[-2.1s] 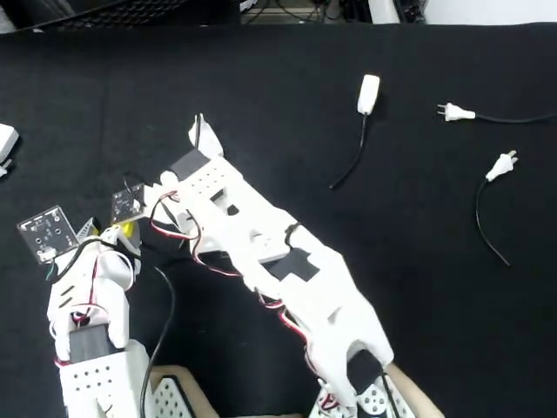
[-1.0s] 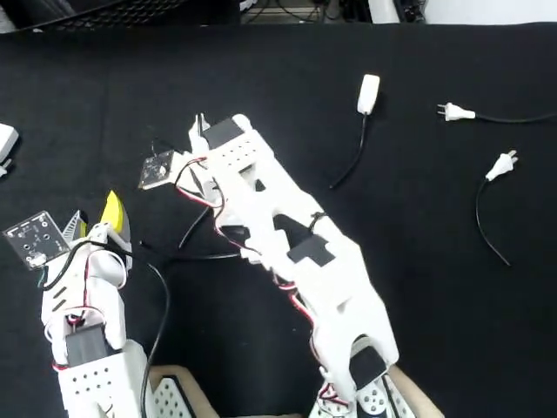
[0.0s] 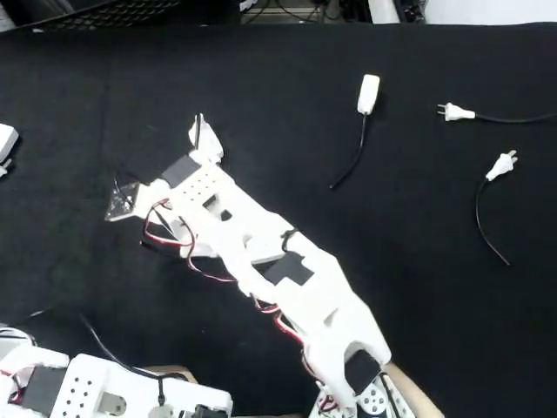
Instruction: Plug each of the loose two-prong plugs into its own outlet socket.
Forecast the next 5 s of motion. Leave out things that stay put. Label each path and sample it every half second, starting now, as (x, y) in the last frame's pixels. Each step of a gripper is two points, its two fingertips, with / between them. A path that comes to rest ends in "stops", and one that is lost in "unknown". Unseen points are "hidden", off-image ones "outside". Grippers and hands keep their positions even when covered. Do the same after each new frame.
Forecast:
right gripper: (253, 260)/(262, 230) (255, 261)/(262, 232) (257, 261)/(263, 235) (258, 263)/(264, 237) (240, 241)/(247, 215) (229, 210)/(237, 186) (253, 186)/(265, 163) (286, 163)/(301, 143) (257, 174)/(268, 151) (227, 184)/(234, 160) (220, 198)/(226, 172)

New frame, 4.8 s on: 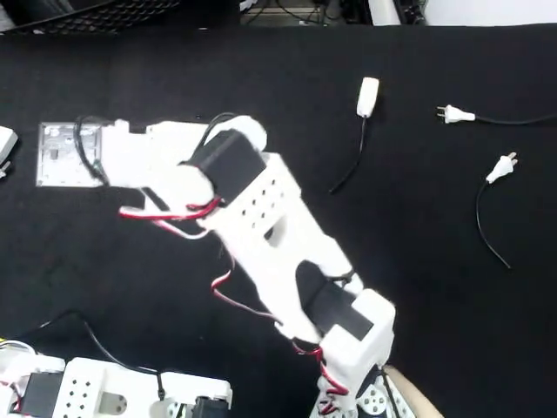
left gripper: outside outside (80, 260)/(70, 265) (96, 255)/(86, 259) (112, 249)/(102, 254) (122, 246)/(112, 251) stops
right gripper: (209, 191)/(214, 165) (236, 209)/(244, 184) (264, 228)/(273, 204) (264, 236)/(270, 211) (265, 244)/(267, 219) (267, 250)/(269, 221) (285, 246)/(298, 215) (343, 227)/(366, 206) (413, 199)/(440, 191) (457, 186)/(485, 190) (472, 175)/(498, 184)

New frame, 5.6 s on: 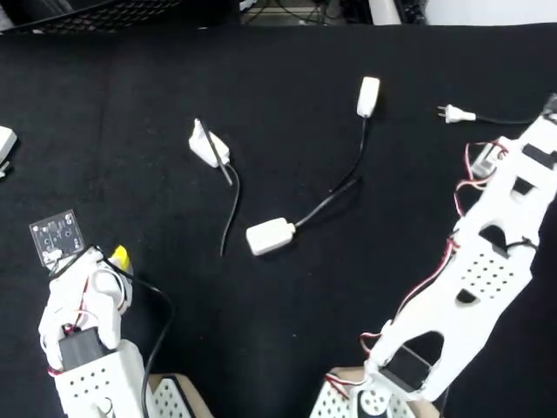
white two-prong plug with short black cord: hidden hidden hidden hidden hidden hidden hidden (312, 187) (320, 209) hidden hidden
right gripper: (490, 161)/(513, 176) (493, 162)/(511, 174) (490, 160)/(503, 170) (445, 148)/(459, 155) (383, 140)/(399, 142) (333, 143)/(348, 141) (306, 159)/(321, 154) (306, 190)/(320, 183) (313, 227)/(327, 218) (318, 255)/(331, 245) (325, 265)/(338, 255)

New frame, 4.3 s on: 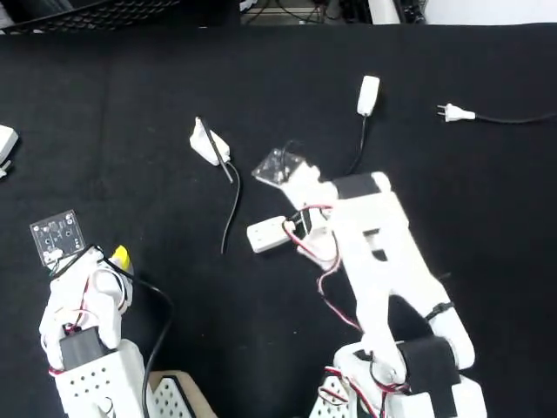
right gripper: (313, 248)/(326, 239) (325, 265)/(338, 255) (325, 265)/(338, 255) (332, 261)/(345, 252) (337, 259)/(350, 250) (334, 269)/(347, 259) (329, 274)/(342, 264) (321, 277)/(333, 267) (312, 280)/(323, 269) (319, 278)/(331, 266) (315, 266)/(328, 255)

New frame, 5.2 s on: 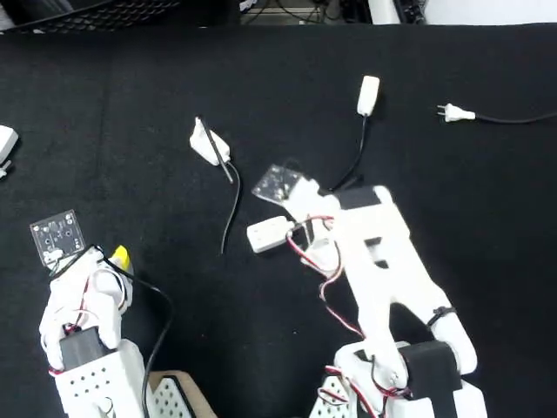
left gripper: (122, 246)/(112, 251) (156, 226)/(137, 228) (190, 206)/(162, 206) (225, 185)/(186, 184) (240, 191)/(202, 176) (256, 199)/(216, 180) (262, 203)/(220, 185) (259, 194)/(221, 179) stops
right gripper: (313, 259)/(326, 247) (302, 252)/(314, 240) (291, 245)/(302, 232) (280, 238)/(290, 225) (277, 240)/(286, 227) (276, 240)/(285, 227) (276, 239)/(285, 226) (275, 231)/(285, 218) (272, 221)/(282, 208) (270, 220)/(279, 207) (268, 218)/(278, 205)

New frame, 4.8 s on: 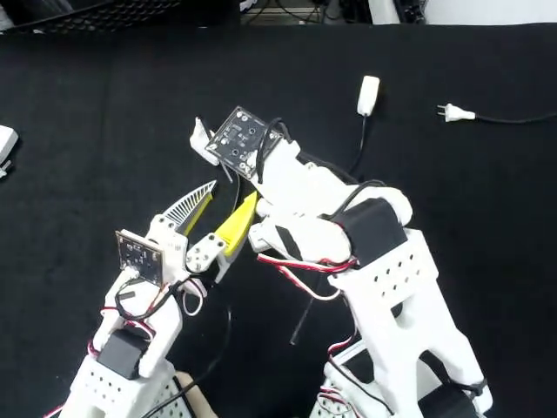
white two-prong plug with short black cord: (275, 215) (276, 211) (273, 218) (270, 226) (267, 233) (268, 234) (268, 235) (268, 233) (267, 233) (268, 232) (272, 226)
left gripper: (257, 192)/(217, 180) (258, 192)/(218, 181) (196, 203)/(167, 199) (135, 213)/(115, 216) (73, 223)/(64, 233) stops
right gripper: (268, 219)/(278, 206) (269, 215)/(278, 202) (267, 223)/(277, 211) (265, 231)/(276, 219) (263, 239)/(274, 228) (263, 240)/(275, 229) (264, 241)/(275, 230) (264, 239)/(275, 227) (263, 239)/(274, 227) (264, 238)/(275, 227) (268, 232)/(279, 221)

